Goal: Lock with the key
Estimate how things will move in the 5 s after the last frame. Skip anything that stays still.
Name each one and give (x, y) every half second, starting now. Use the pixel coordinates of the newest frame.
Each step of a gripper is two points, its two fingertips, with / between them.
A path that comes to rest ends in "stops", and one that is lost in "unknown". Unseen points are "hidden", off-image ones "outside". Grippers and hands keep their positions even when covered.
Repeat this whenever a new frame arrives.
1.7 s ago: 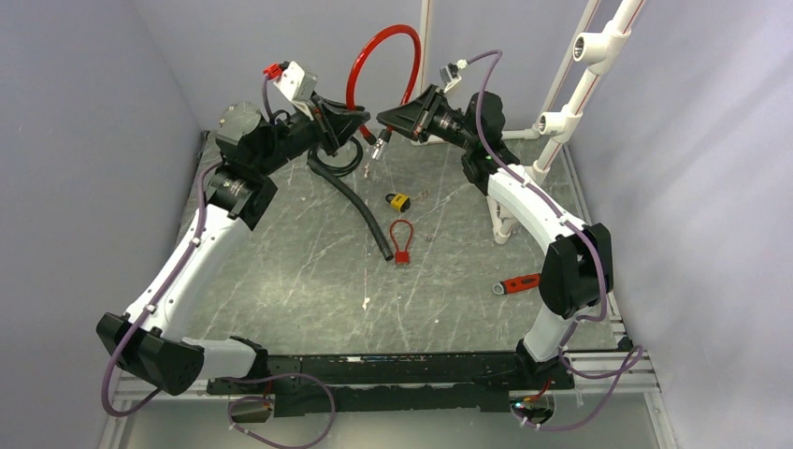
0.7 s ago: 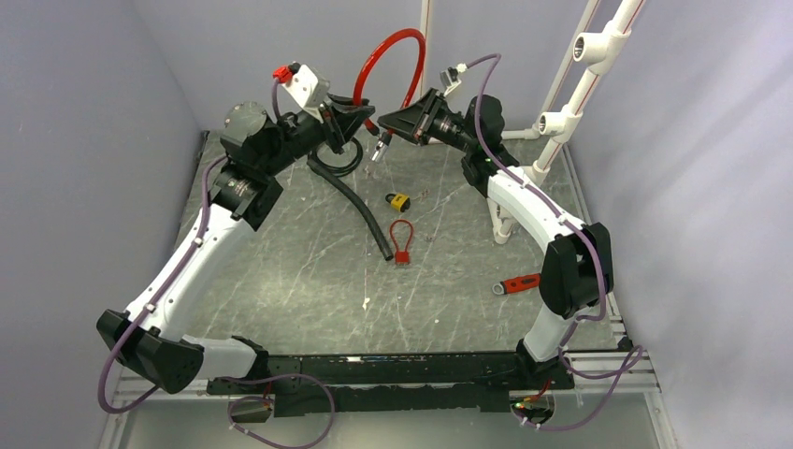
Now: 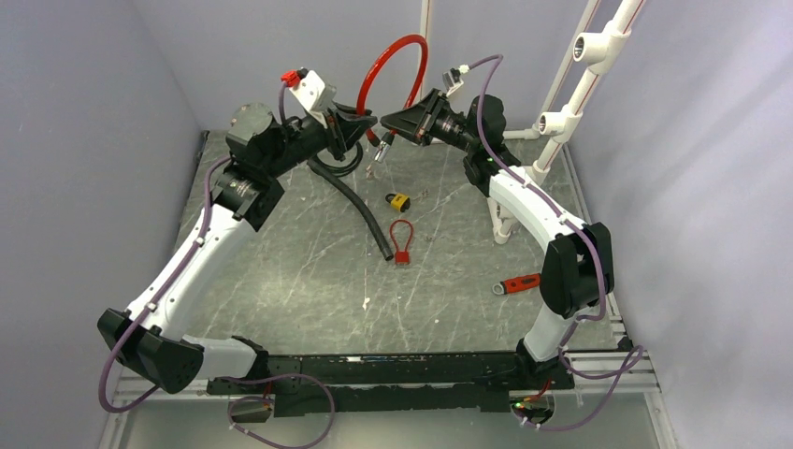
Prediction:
red cable lock: (393, 92) (395, 93) (397, 96) (397, 101) (398, 100) (394, 96) (388, 92) (385, 87) (381, 83) (363, 73) (338, 61)
small silver keys: (370, 170) (371, 171) (373, 171) (375, 172) (379, 171) (379, 169) (375, 168) (372, 166) (368, 164) (361, 155) (353, 143)
robot's left gripper: (374, 115)/(376, 116) (376, 118)/(377, 119) (379, 120)/(380, 122) (378, 137)/(379, 139) (378, 131)/(379, 132) (383, 124)/(387, 127) (386, 141)/(392, 146) (389, 142)/(396, 147) (386, 140)/(393, 144) (364, 122)/(371, 124) (345, 89)/(352, 88)
robot's right gripper: (383, 119)/(383, 121) (383, 121)/(383, 123) (383, 121)/(384, 123) (384, 126)/(385, 128) (387, 124)/(388, 126) (389, 123)/(390, 125) (385, 123)/(386, 125) (384, 122)/(385, 123) (378, 117)/(380, 121) (378, 97)/(387, 104) (358, 128)/(362, 129)

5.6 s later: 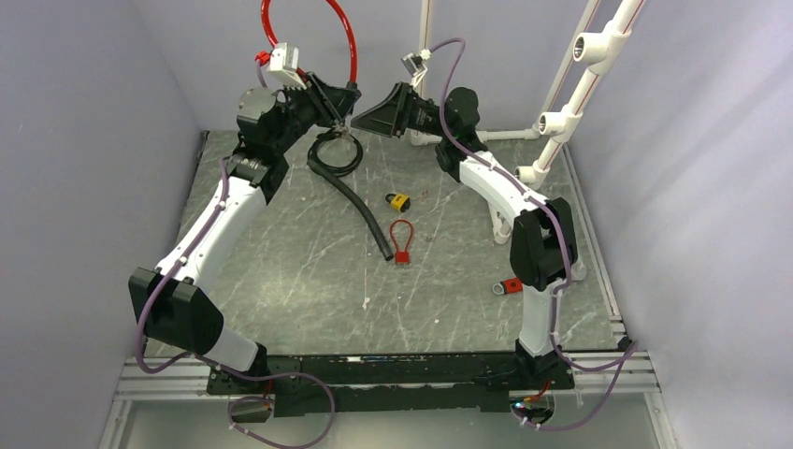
red cable lock: (310, 47) (310, 46) (310, 50) (316, 55) (322, 60) (322, 59) (323, 57) (323, 57) (322, 61) stops
robot's left gripper: (352, 90)/(358, 91) (354, 89)/(360, 88) (356, 86)/(361, 84) (361, 94)/(365, 91) (363, 99)/(368, 98) (362, 99)/(367, 99) (363, 101)/(369, 101) (362, 98)/(368, 98) (362, 103)/(368, 104) stops
robot's right gripper: (352, 122)/(353, 120) (363, 135)/(365, 134) (358, 124)/(359, 121) (357, 122)/(356, 116) (356, 120)/(353, 119) (350, 134)/(349, 140) (350, 129)/(349, 134) (356, 127)/(355, 130) (364, 131)/(364, 133) (356, 135)/(359, 136) (351, 133)/(354, 135)

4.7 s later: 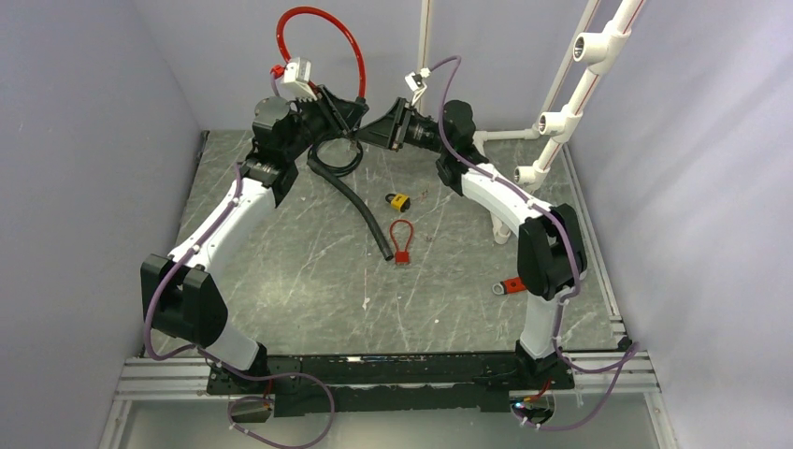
red cable lock: (321, 66) (323, 67) (327, 68) (331, 69) (335, 65) (313, 76) (274, 158) (293, 213) (299, 231) stops
small silver keys: (352, 139) (352, 140) (354, 143) (356, 146) (353, 154) (354, 173) (371, 182) (373, 190) (375, 195) (378, 194) (391, 184)
robot's left gripper: (360, 106)/(366, 105) (362, 108)/(368, 108) (361, 107)/(367, 108) (363, 111)/(370, 111) (365, 101)/(372, 102) (341, 102)/(347, 103) (299, 186)/(304, 182) (312, 232)/(315, 226) (312, 266)/(320, 247) (293, 242)/(315, 225) (294, 227)/(300, 236)
robot's right gripper: (352, 134)/(355, 135) (350, 134)/(351, 135) (350, 137)/(350, 137) (353, 142)/(353, 142) (349, 156)/(349, 156) (357, 173)/(357, 173) (371, 179)/(371, 179) (374, 186)/(374, 186) (375, 190)/(375, 190) (377, 192)/(377, 192) (390, 188)/(390, 188)

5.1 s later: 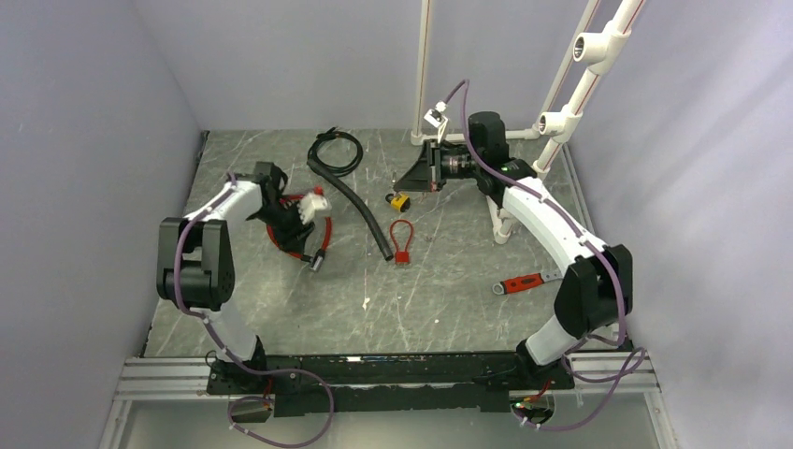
red cable lock: (301, 231) (314, 250) (350, 281) (388, 283) stops
small silver keys: (394, 182) (414, 183) (433, 182) (441, 182) (415, 216) (394, 280) (405, 286) (428, 278) (439, 287) stops
white PVC pipe frame: (527, 122) (527, 122) (532, 122) (544, 124) stops
robot's left gripper: (299, 241)/(303, 252) (323, 275)/(321, 284) (382, 306)/(380, 312) (423, 299)/(421, 316) (359, 226)/(366, 256) (299, 211)/(322, 221) (297, 215)/(321, 223) (296, 220)/(320, 228) (293, 220)/(318, 226) (276, 207)/(304, 208) unknown
robot's right gripper: (395, 186)/(395, 186) (414, 191)/(414, 191) (436, 181)/(436, 181) (452, 173)/(452, 173) (409, 216)/(409, 216) (398, 287)/(398, 287) (400, 291)/(400, 290) (428, 274)/(428, 274) (440, 288)/(443, 280) (416, 255)/(431, 227) unknown

